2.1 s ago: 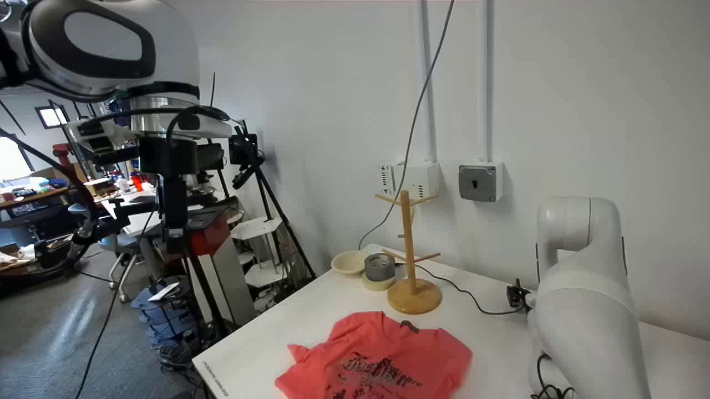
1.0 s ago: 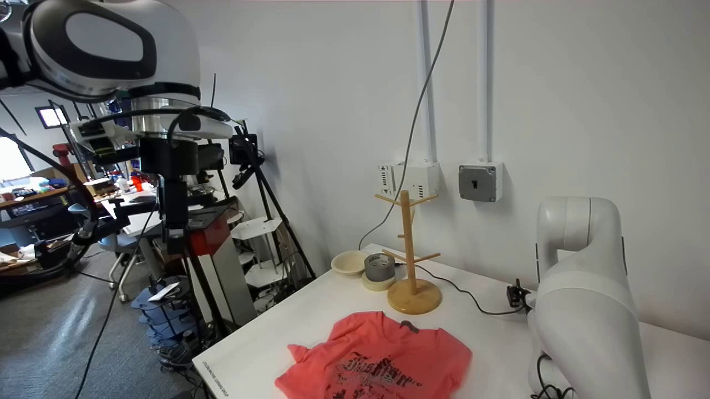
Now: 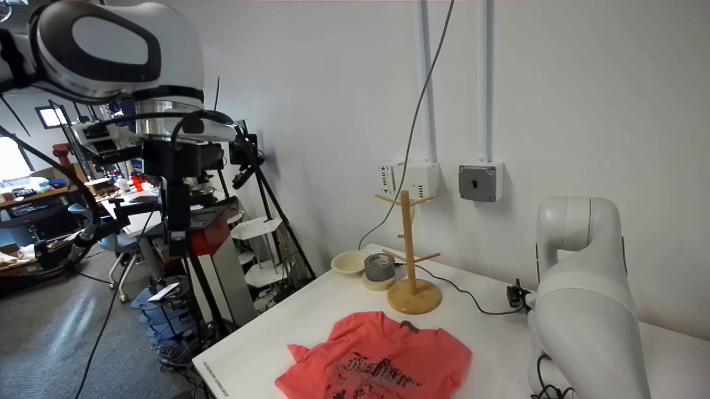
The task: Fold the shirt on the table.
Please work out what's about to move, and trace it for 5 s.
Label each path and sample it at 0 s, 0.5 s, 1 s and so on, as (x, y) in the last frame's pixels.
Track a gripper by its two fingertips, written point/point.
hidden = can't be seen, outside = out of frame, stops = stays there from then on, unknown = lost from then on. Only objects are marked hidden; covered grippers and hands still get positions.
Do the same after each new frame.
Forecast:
gripper: (179, 254)/(174, 244) (206, 262)/(198, 250) (248, 273)/(241, 256) (268, 277)/(267, 255) (269, 281)/(269, 258) (283, 319)/(292, 288) (283, 350)/(295, 316) (283, 356)/(295, 321) (278, 358)/(291, 323) (263, 358)/(280, 327) (266, 372)/(285, 343)

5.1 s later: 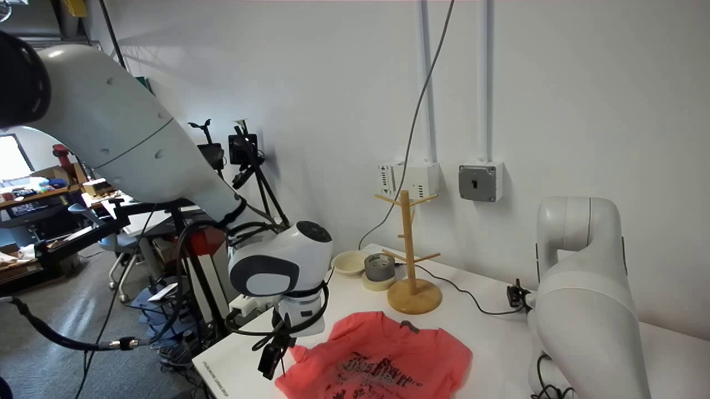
gripper: (269, 376)/(289, 347) (267, 389)/(290, 360) (262, 396)/(287, 366) outside/(291, 370) outside/(295, 374) (290, 390)/(299, 378) (296, 383)/(297, 381) (280, 358)/(281, 356) (288, 365)/(289, 363) (304, 364)/(306, 362) (351, 297)/(353, 296)

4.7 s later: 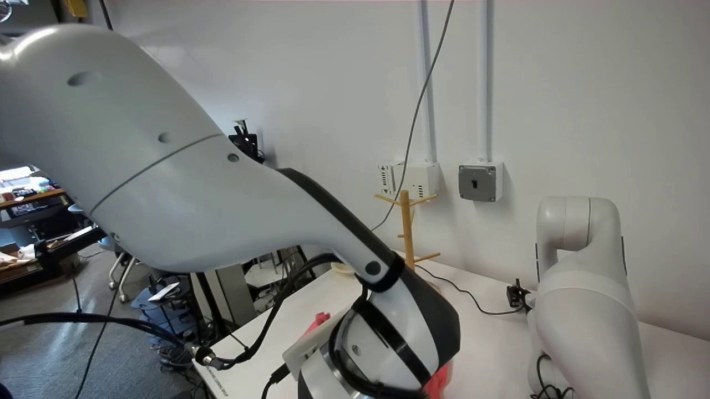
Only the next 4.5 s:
red printed t-shirt: (378, 362) (384, 366) (393, 369) (398, 370) stops
gripper: (324, 333)/(326, 331) (368, 297)/(371, 295) (380, 357)/(383, 355) outside outside outside/(383, 391) outside/(369, 365) (302, 363)/(326, 324) (278, 346)/(293, 309) (270, 322)/(277, 289)

